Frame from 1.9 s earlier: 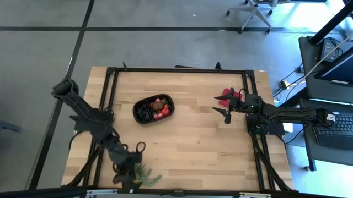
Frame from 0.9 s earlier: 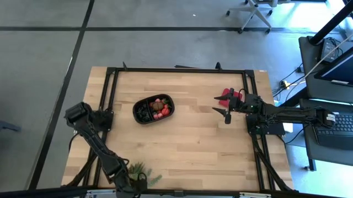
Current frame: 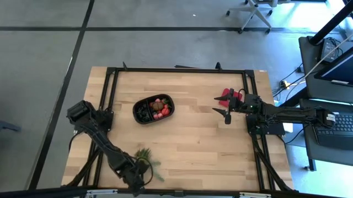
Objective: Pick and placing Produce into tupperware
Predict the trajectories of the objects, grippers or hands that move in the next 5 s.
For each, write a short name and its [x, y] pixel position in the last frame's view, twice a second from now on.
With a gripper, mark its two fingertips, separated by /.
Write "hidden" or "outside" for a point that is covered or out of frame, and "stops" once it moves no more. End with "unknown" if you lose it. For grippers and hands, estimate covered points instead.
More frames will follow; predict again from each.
potted green succulent plant: [145, 164] [150, 152] [152, 147] [151, 146] [151, 146] [151, 147] [150, 148] [148, 149] [144, 150] [141, 150] [141, 150]
robot's left gripper: [132, 182]/[135, 188] [137, 163]/[140, 169] [142, 157]/[145, 163] [148, 133]/[151, 139] [147, 135]/[149, 141] [147, 133]/[149, 139] [145, 131]/[148, 138] [145, 137]/[147, 143] [143, 148]/[145, 154] [143, 143]/[145, 150] [139, 124]/[140, 131]
robot's right gripper: [213, 108]/[214, 99] [213, 108]/[214, 99] [213, 111]/[213, 101] [196, 128]/[194, 118] [170, 155]/[166, 145] [156, 157]/[155, 146] [153, 169]/[151, 158] [152, 167]/[150, 156] [151, 159]/[150, 148] [156, 147]/[156, 137] [178, 120]/[181, 110]

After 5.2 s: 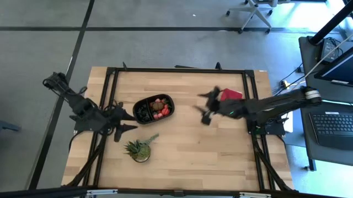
robot's left gripper: [138, 120]/[138, 127] [135, 104]/[135, 110] [136, 101]/[137, 107] [138, 103]/[138, 109] [140, 102]/[140, 108] stops
robot's right gripper: [193, 106]/[197, 96] [221, 88]/[227, 79] [232, 88]/[238, 80] [230, 89]/[236, 82] [226, 93]/[232, 86] stops

